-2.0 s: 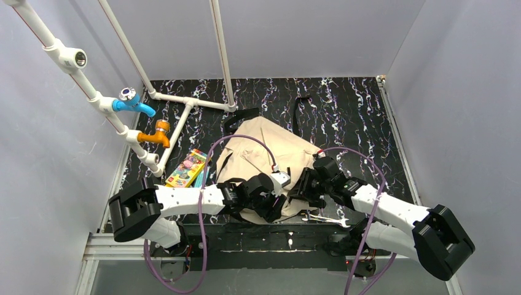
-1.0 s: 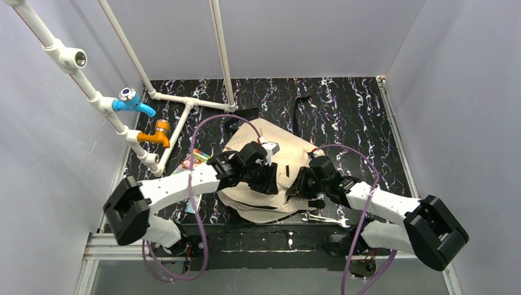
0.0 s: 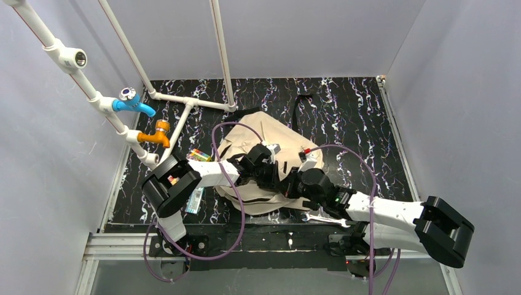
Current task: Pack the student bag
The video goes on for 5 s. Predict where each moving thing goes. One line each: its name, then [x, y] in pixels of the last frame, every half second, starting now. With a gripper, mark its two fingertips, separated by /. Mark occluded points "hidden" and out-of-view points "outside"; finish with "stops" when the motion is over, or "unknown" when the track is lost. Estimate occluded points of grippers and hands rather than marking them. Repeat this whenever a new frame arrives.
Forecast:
robot's left gripper: [282, 189]/[283, 189] [285, 188]/[286, 188] [286, 186]/[291, 186] [264, 169]/[281, 175] [260, 186]/[274, 195] [268, 194]/[273, 198] [265, 194]/[279, 204] [271, 200]/[274, 201] [273, 197]/[274, 198] [271, 202]/[273, 203] [262, 198]/[274, 206]
robot's right gripper: [273, 186]/[273, 186] [276, 184]/[276, 184] [282, 182]/[282, 182] [283, 195]/[283, 195] [292, 195]/[292, 195] [294, 193]/[294, 193] [292, 197]/[292, 197] [295, 194]/[295, 194] [291, 184]/[291, 184] [275, 199]/[275, 199] [282, 185]/[299, 185]

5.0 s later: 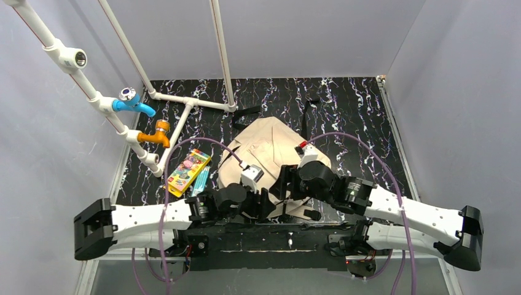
beige backpack: [272, 168] [270, 168] [271, 168] [272, 168] [271, 168] [271, 167] [272, 166] [283, 166] stops
robot's left gripper: [264, 198]/[275, 206] [272, 198]/[284, 203] [275, 213]/[288, 214] [286, 209]/[290, 209] [281, 207]/[283, 208] [283, 207]/[285, 207] [272, 202]/[274, 202] [272, 201]/[274, 201] [268, 205]/[271, 206] [301, 190]/[314, 197] [300, 195]/[303, 197]
robot's right gripper: [270, 189]/[286, 187] [293, 189]/[306, 194] [289, 197]/[296, 204] [292, 198]/[293, 199] [292, 194]/[298, 201] [292, 196]/[292, 196] [292, 191]/[292, 191] [301, 188]/[301, 188] [319, 181]/[319, 181] [315, 179]/[315, 179] [315, 179]/[315, 179]

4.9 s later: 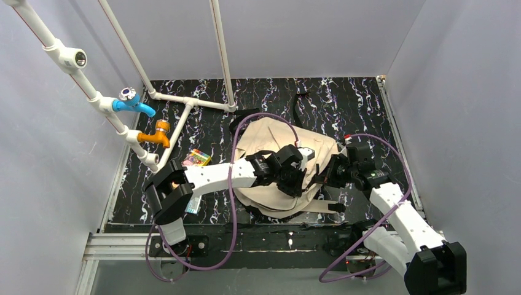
robot's left gripper: [300, 195]/[301, 196] [298, 196]/[299, 196] [298, 196]/[300, 197] [285, 202]/[296, 206] [285, 196]/[300, 201] [296, 174]/[306, 175] [305, 168]/[311, 167] [307, 167]/[313, 166] [307, 168]/[313, 166] [309, 167]/[314, 165] [311, 166]/[318, 162]
robot's right gripper: [316, 179]/[316, 179] [315, 181]/[315, 181] [317, 180]/[317, 180] [313, 175]/[327, 177] [312, 169]/[319, 169] [314, 172]/[317, 172] [313, 177]/[313, 177] [310, 176]/[318, 177] [310, 180]/[313, 179] [307, 180]/[307, 180] [301, 190]/[302, 190]

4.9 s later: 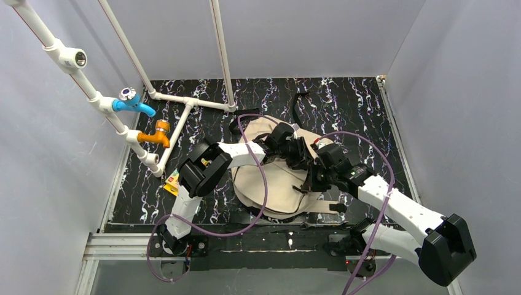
robot's left gripper: [310, 167]/[316, 164] [304, 166]/[314, 162] [273, 161]/[288, 162] [264, 189]/[271, 190] [265, 191]/[269, 191] [264, 191]/[269, 191] [264, 191]/[269, 191] [265, 192]/[270, 192] [266, 192]/[271, 192] [267, 193]/[272, 193] [267, 193]/[275, 193]
robot's right gripper: [302, 188]/[302, 188] [306, 184]/[314, 184] [305, 158]/[320, 160] [297, 160]/[307, 160] [297, 161]/[297, 161] [284, 147]/[284, 147] [294, 160]/[304, 159] [297, 165]/[297, 165] [299, 159]/[299, 159] [285, 155]/[285, 155] [273, 136]/[274, 136]

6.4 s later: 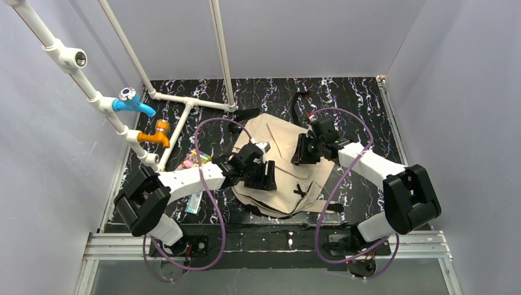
robot's left gripper: [262, 186]/[276, 188] [263, 187]/[276, 189] [267, 187]/[277, 188] [263, 187]/[278, 189] [278, 150]/[298, 154] [282, 148]/[299, 151] [278, 150]/[293, 154] [277, 155]/[293, 158] [292, 156]/[305, 158] [295, 159]/[301, 160] [299, 157]/[306, 158]
robot's right gripper: [291, 161]/[296, 161] [292, 161]/[292, 161] [276, 148]/[276, 148] [291, 135]/[303, 140] [305, 161]/[316, 170] [302, 163]/[311, 178] [300, 164]/[308, 182] [302, 172]/[302, 172] [305, 168]/[305, 168] stops

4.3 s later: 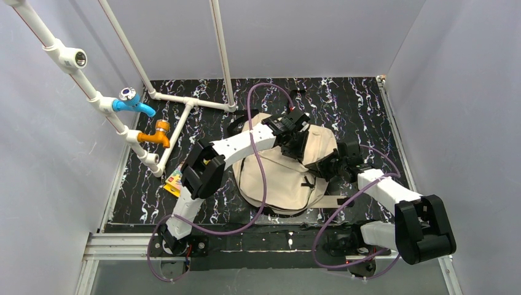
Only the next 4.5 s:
robot's left gripper: [296, 158]/[303, 159] [300, 157]/[306, 158] [298, 155]/[299, 156] [276, 144]/[278, 145] [268, 143]/[269, 143] [266, 145]/[268, 145] [266, 147]/[268, 148] [260, 150]/[269, 151] [234, 160]/[257, 167] [202, 181]/[223, 191]
robot's right gripper: [307, 167]/[307, 167] [308, 167]/[308, 167] [312, 167]/[312, 167] [313, 165]/[313, 165] [315, 163]/[316, 164] [298, 144]/[315, 146] [287, 165]/[290, 165] [283, 164]/[291, 164] [285, 158]/[302, 155] [223, 156]/[239, 155]

